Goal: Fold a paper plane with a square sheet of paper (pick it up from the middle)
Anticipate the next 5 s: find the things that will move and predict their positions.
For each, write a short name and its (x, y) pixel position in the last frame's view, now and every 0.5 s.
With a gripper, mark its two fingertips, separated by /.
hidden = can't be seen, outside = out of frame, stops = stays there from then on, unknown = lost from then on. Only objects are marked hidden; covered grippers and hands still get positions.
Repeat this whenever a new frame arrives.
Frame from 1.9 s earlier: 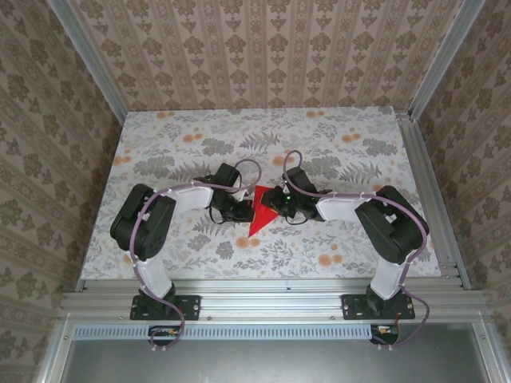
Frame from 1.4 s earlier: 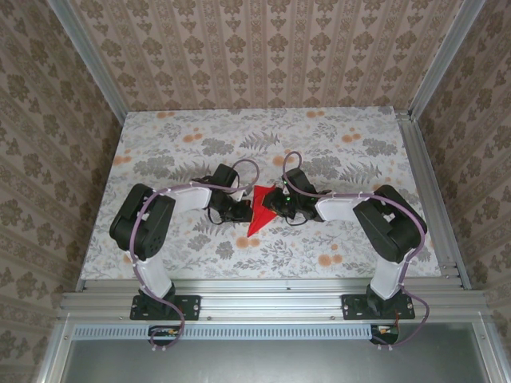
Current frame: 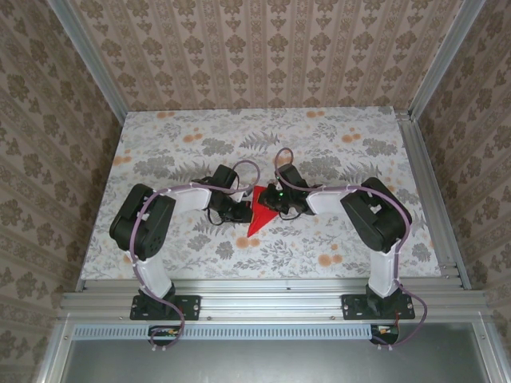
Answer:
robot's right gripper: (259, 201)/(261, 202) (258, 202)/(260, 203) (258, 204)/(260, 205) (258, 204)/(259, 205) (257, 205)/(259, 206) (258, 205)/(259, 206) (258, 204)/(261, 206) (263, 201)/(265, 201) (266, 201)/(267, 201) (271, 194)/(272, 195) (273, 187)/(274, 188)

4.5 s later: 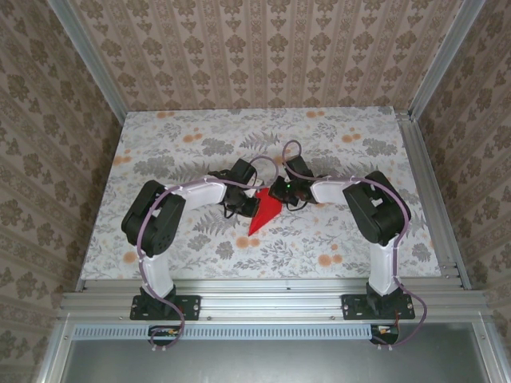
robot's right gripper: (271, 194)/(272, 195) (273, 187)/(274, 187) (281, 179)/(282, 180) (265, 201)/(266, 202) (258, 214)/(258, 214) (257, 217)/(257, 218) (255, 219)/(256, 219) (252, 228)/(253, 228) (253, 226)/(254, 227) (251, 224)/(251, 225) (247, 224)/(248, 224)

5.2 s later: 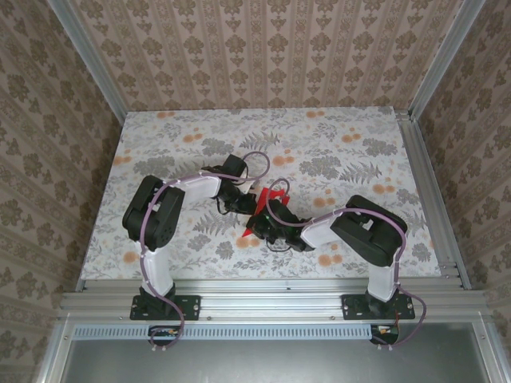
red paper sheet: (267, 210) (267, 210) (267, 210) (267, 210) (267, 210) (266, 210) (264, 211) (264, 212) (263, 213) (262, 215) (261, 218)
robot's left gripper: (252, 215)/(253, 215) (251, 215)/(252, 215) (251, 215)/(252, 215) (251, 215)/(252, 215) (252, 214)/(253, 214) (250, 213)/(254, 214) (246, 215)/(250, 215) (255, 230)/(257, 230) (254, 232)/(256, 232) (253, 234)/(255, 234) (251, 239)/(255, 239)
robot's right gripper: (247, 226)/(247, 226) (243, 231)/(244, 231) (238, 238)/(239, 238) (253, 225)/(253, 226) (264, 210)/(265, 210) (264, 208)/(264, 209) (262, 210)/(263, 210) (262, 210)/(263, 210) (266, 202)/(267, 203) (268, 194)/(269, 194) (277, 186)/(281, 190)

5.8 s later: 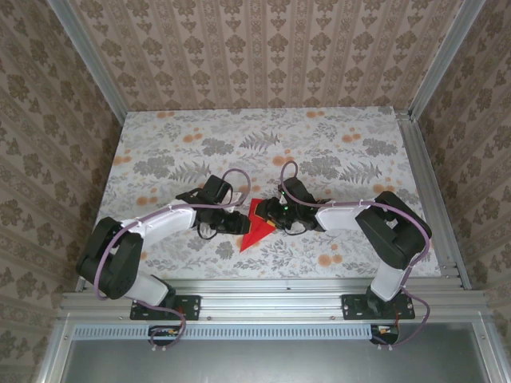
red paper sheet: (259, 223) (258, 222) (257, 221) (255, 220) (254, 215) (251, 201) (250, 180) (248, 176) (246, 175) (241, 172) (233, 169)
robot's left gripper: (240, 229)/(248, 230) (239, 230)/(246, 230) (241, 232)/(244, 232) (240, 230)/(243, 230) (234, 226)/(242, 226) (220, 212)/(233, 207) (228, 203)/(237, 196) (234, 198)/(237, 194) (236, 194)/(236, 194) (229, 190)/(229, 190) (219, 187)/(219, 187)
robot's right gripper: (256, 213)/(264, 220) (254, 216)/(263, 222) (251, 214)/(259, 219) (246, 216)/(252, 221) (248, 218)/(249, 219) (247, 200)/(248, 201) (245, 177)/(245, 178) (243, 175)/(243, 175) (243, 175)/(244, 175) (254, 172)/(259, 180) (289, 169)/(296, 179)

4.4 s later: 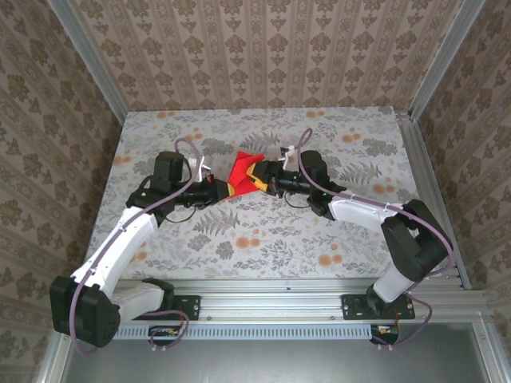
red paper sheet: (244, 174) (229, 165) (247, 186) (264, 206) (272, 215) stops
robot's left gripper: (233, 192)/(233, 192) (220, 186)/(220, 186) (237, 200)/(237, 200) (259, 217)/(261, 221) (273, 227)/(280, 241) (253, 215)/(268, 224) (226, 213)/(242, 215) (228, 213)/(243, 214) (233, 215)/(247, 214) (248, 221)/(260, 219) (255, 218)/(266, 215)
robot's right gripper: (248, 172)/(251, 179) (283, 167)/(290, 177) (308, 174)/(316, 186) (316, 176)/(324, 189) (314, 184)/(321, 196) (295, 205)/(299, 210) (270, 220)/(272, 222) (273, 224)/(275, 224) (277, 227)/(278, 227) stops

